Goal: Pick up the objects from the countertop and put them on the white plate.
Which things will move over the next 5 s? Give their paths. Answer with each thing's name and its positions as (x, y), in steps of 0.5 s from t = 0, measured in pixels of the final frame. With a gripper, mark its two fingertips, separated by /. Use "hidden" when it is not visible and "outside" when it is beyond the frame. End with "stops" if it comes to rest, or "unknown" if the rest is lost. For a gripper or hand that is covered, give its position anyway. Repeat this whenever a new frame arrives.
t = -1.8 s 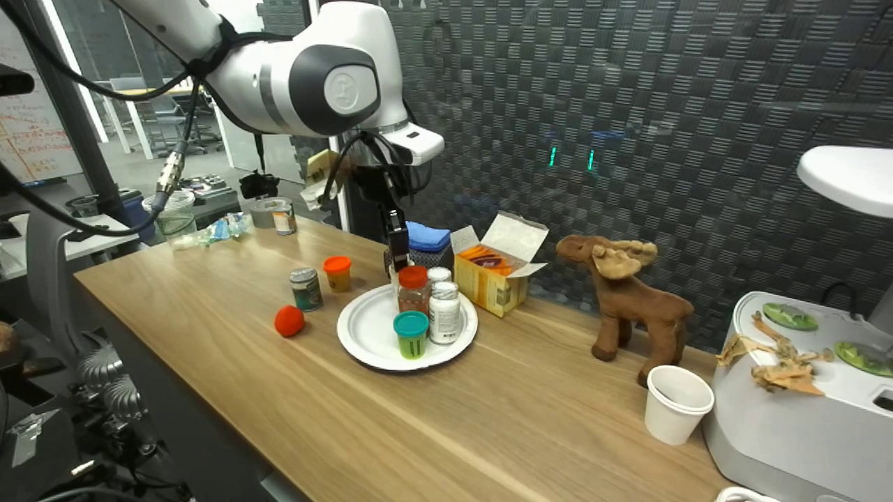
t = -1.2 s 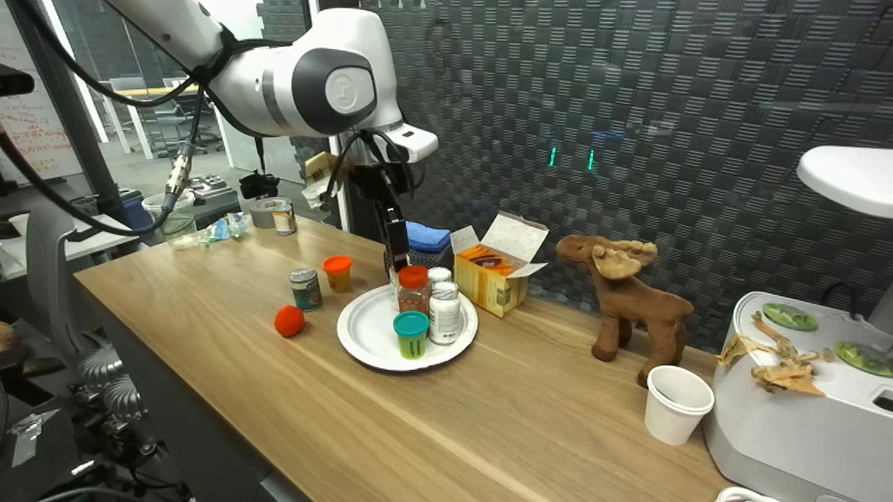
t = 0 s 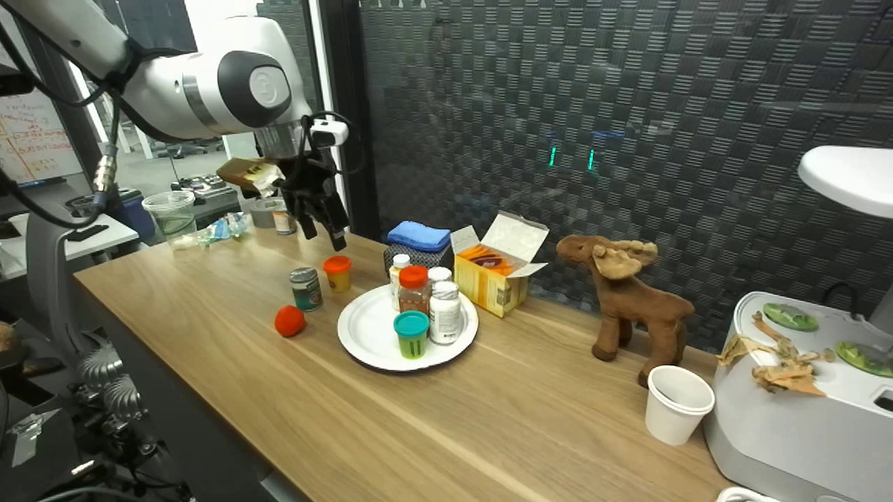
yellow tub with orange lid: (338, 273) (338, 273) (338, 273) (339, 272) (364, 272) (383, 283) (387, 297) (389, 301) (390, 296) stops
gripper: (341, 248)/(313, 238) (349, 261)/(315, 253) (349, 272)/(320, 266) (345, 271)/(325, 266) (366, 272)/(352, 262) (383, 286)/(372, 273) (390, 299)/(380, 285) (383, 309)/(375, 295) (387, 296)/(378, 281) (391, 294)/(380, 277) (376, 280)/(362, 259)

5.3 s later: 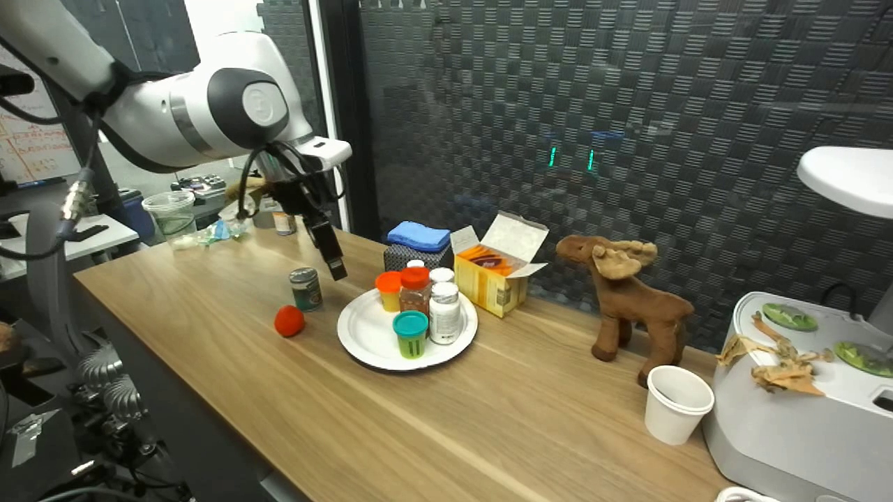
small green can: (306, 289) (306, 289) (306, 289) (307, 289) (307, 289) (307, 289) (307, 289) (315, 284) (323, 279) (333, 276) (352, 282)
gripper: (342, 276)/(330, 257) (296, 271)/(282, 254) (303, 273)/(288, 257) (324, 283)/(306, 267) (331, 284)/(309, 268) (327, 280)/(303, 265) (320, 281)/(295, 266) (319, 290)/(298, 276) (318, 287)/(306, 279) (341, 269)/(333, 260) (356, 279)/(351, 268)

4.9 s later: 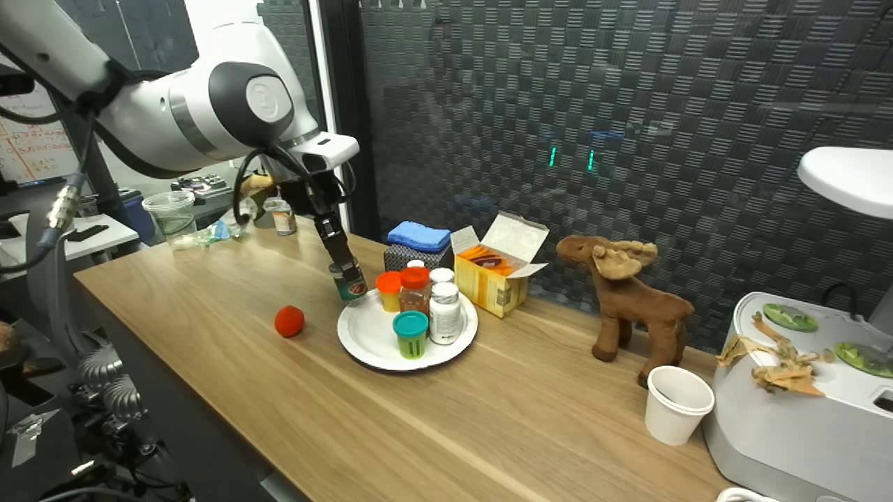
small green can: (349, 280) (373, 294) (379, 305) (379, 308) (377, 306) stops
gripper: (353, 277)/(348, 266) (377, 292)/(373, 279) (385, 305)/(381, 291) (387, 304)/(382, 290) (381, 302)/(376, 288) (381, 305)/(370, 280) (382, 298)/(370, 270) (339, 300)/(336, 271) (299, 323)/(303, 292) (274, 333)/(281, 300) (287, 333)/(291, 314)

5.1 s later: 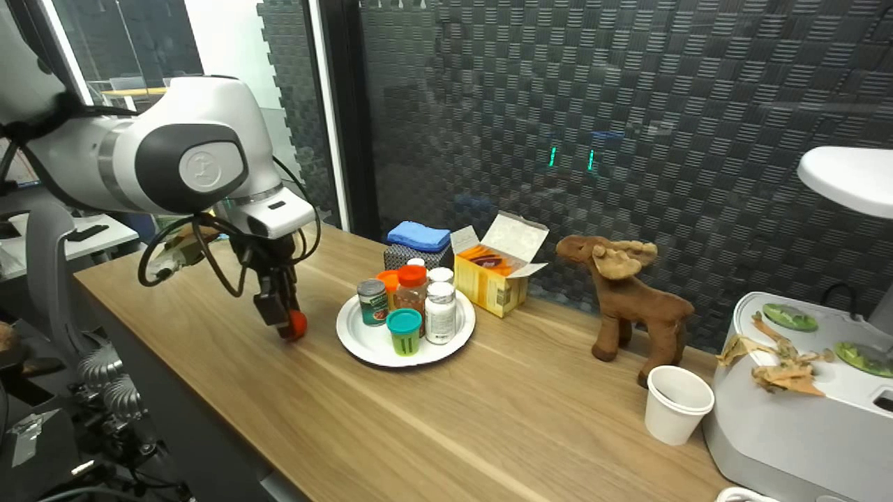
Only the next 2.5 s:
red toy tomato: (292, 323) (310, 318) (343, 314) (368, 321) (378, 331) (377, 333)
gripper: (289, 333)/(293, 314) (302, 329)/(305, 310) (349, 319)/(351, 298) (364, 318)/(364, 295) (359, 315)/(357, 276) (336, 310)/(336, 273)

